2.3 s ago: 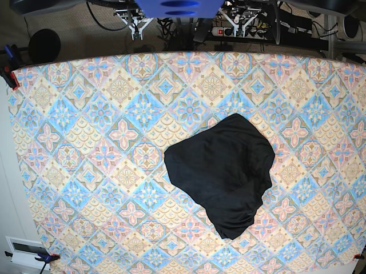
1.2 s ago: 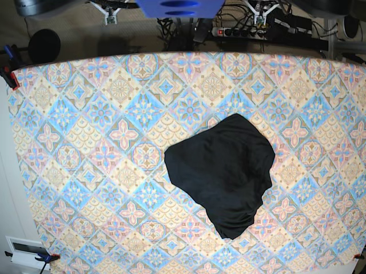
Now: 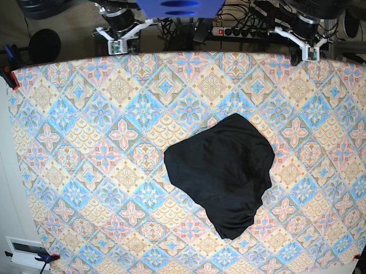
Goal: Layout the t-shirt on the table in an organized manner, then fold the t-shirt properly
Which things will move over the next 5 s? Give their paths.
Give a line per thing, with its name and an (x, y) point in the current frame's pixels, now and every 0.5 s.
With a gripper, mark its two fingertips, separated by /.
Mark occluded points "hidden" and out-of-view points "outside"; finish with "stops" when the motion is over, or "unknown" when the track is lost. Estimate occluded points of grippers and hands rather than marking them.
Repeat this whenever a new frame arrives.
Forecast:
black t-shirt: (224, 171) (224, 171) (224, 171) (224, 171) (223, 171) (225, 170) (234, 162) (240, 157) stops
robot's left gripper: (290, 63)/(289, 63) (289, 117)/(283, 117) (281, 139)/(271, 142) (271, 151)/(263, 156) (243, 165)/(242, 165) (271, 117)/(271, 117) (278, 85)/(269, 86) (306, 78)/(298, 84) (308, 78)/(301, 84) (321, 80)/(313, 87) (320, 80)/(313, 87)
robot's right gripper: (138, 51)/(138, 51) (184, 97)/(184, 97) (183, 110)/(183, 110) (183, 109)/(183, 109) (182, 110)/(182, 110) (171, 107)/(171, 107) (202, 95)/(197, 99) (238, 91)/(232, 98) (251, 99)/(246, 105) (251, 114)/(245, 122) (239, 131)/(233, 139)

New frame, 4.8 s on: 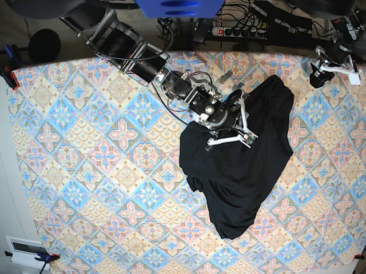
black t-shirt: (240, 157) (240, 157) (240, 157) (239, 159) (236, 163) (221, 170) (201, 176) stops
robot's left gripper: (320, 80)/(313, 87) (320, 80)/(313, 87) (320, 80)/(313, 87) (320, 80)/(313, 87) (320, 80)/(312, 87) (320, 85)/(312, 91) (311, 100)/(304, 106) (288, 113)/(277, 117) (288, 112)/(277, 115) (288, 109)/(277, 112) (288, 108)/(277, 111)
robot's right gripper: (241, 127)/(235, 134) (250, 144)/(244, 153) (243, 139)/(240, 150) (236, 142)/(234, 146) (244, 153)/(244, 154) (187, 177)/(187, 177) (108, 208)/(108, 208) (106, 184)/(100, 185) (141, 150)/(131, 157) (177, 134)/(167, 144) (192, 121)/(186, 133)

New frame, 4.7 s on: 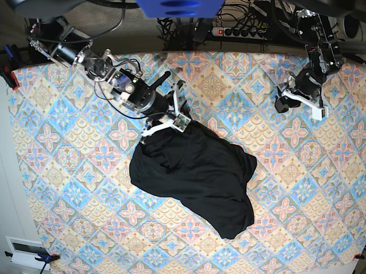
black t-shirt: (199, 175) (199, 175) (199, 175) (199, 175) (199, 175) (185, 186) (154, 193) (147, 191) (139, 189) (136, 187) (150, 182)
robot's left gripper: (288, 109)/(277, 112) (288, 106)/(277, 110) (288, 106)/(277, 110) (288, 107)/(277, 110) (288, 107)/(277, 110) (295, 120)/(284, 123) (289, 152)/(275, 152) (246, 178)/(232, 173) (194, 176)/(182, 168) (209, 201)/(208, 201) (245, 183)/(244, 182)
robot's right gripper: (183, 123)/(175, 134) (199, 127)/(192, 139) (203, 128)/(197, 139) (197, 135)/(195, 140) (189, 170)/(189, 170) (101, 235)/(101, 235) (28, 229)/(27, 229) (36, 220)/(35, 220) (49, 216)/(48, 216) (40, 198)/(39, 198) (42, 204)/(41, 204)

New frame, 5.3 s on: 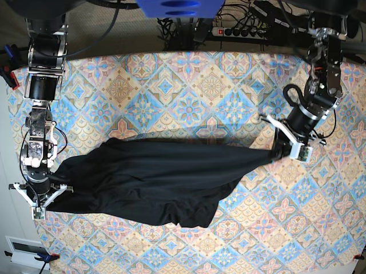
black t-shirt: (157, 179) (163, 172) (164, 171) (164, 171) (164, 171) (164, 171) (164, 171) (164, 172) (170, 176) (174, 180) (170, 180)
robot's left gripper: (267, 160)/(266, 159) (243, 159)/(239, 158) (252, 163)/(247, 164) (244, 181)/(242, 181) (241, 176)/(234, 176) (239, 178)/(227, 178) (248, 169)/(236, 169) (230, 179)/(229, 179) (308, 228)/(307, 228) outside (324, 240)/(321, 241)
robot's right gripper: (42, 204)/(41, 204) (45, 198)/(44, 198) (49, 198)/(48, 198) (50, 196)/(49, 196) (52, 190)/(51, 190) (52, 190)/(51, 190) (54, 185)/(53, 185) (53, 191)/(52, 191) (53, 190)/(52, 190) (59, 200)/(59, 201) (65, 228)/(64, 228)

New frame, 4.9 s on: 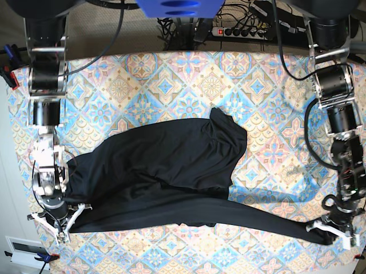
black t-shirt: (170, 180) (166, 180) (164, 179) (170, 179) (220, 182) (255, 180) (259, 176) stops
robot's left gripper: (327, 242)/(326, 242) (315, 211)/(303, 215) (256, 153)/(243, 153) (237, 151)/(236, 151) (322, 223)/(321, 223) (354, 249)/(353, 250) (359, 208)/(351, 212) (345, 167)/(336, 173) (332, 141)/(323, 147) stops
robot's right gripper: (65, 225)/(64, 225) (66, 236)/(64, 236) (69, 243)/(66, 244) (77, 240)/(74, 240) (77, 218)/(65, 221) (97, 181)/(87, 187) (137, 155)/(127, 161) (180, 151)/(171, 159) (208, 155)/(201, 165) (202, 159)/(195, 168) (198, 161)/(191, 170)

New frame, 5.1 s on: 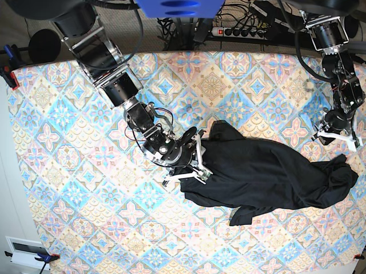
black t-shirt: (260, 175) (260, 175) (237, 179) (209, 182) stops
robot's left gripper: (330, 138)/(322, 144) (330, 138)/(322, 144) (330, 139)/(321, 145) (323, 140)/(314, 145) (314, 140)/(304, 145) (314, 138)/(304, 143) (310, 137)/(301, 142) stops
robot's right gripper: (199, 161)/(191, 170) (191, 160)/(190, 160) (141, 188)/(140, 188) (109, 201)/(100, 202) (105, 192)/(95, 193) (109, 173)/(99, 173) (119, 174)/(108, 175) (133, 179)/(121, 181) (130, 170)/(118, 172) (128, 167)/(117, 168) (127, 173)/(124, 173)

